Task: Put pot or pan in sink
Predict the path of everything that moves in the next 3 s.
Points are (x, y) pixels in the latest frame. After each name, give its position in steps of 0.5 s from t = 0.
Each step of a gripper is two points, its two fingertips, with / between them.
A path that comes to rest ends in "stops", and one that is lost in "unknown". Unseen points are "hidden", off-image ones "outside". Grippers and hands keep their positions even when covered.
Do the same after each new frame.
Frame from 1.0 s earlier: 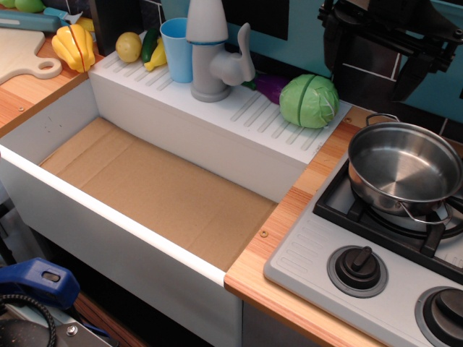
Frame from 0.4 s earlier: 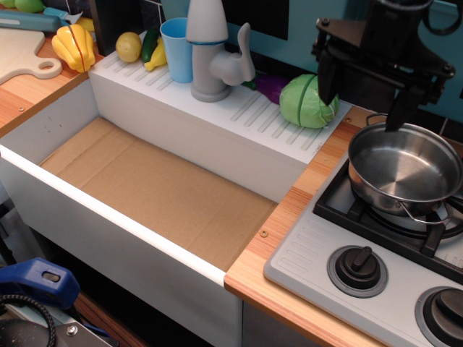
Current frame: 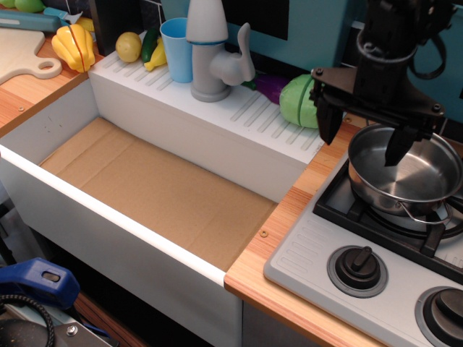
steel pot: (405, 171) (405, 171) (402, 175) (326, 167) (257, 153) (236, 175) (225, 198)
black robot gripper: (328, 145)/(389, 166) (331, 166)/(375, 181) (339, 177)/(354, 179) (267, 158)/(279, 165) (203, 142)/(214, 150) (185, 163)/(197, 171) (177, 187)/(190, 194)

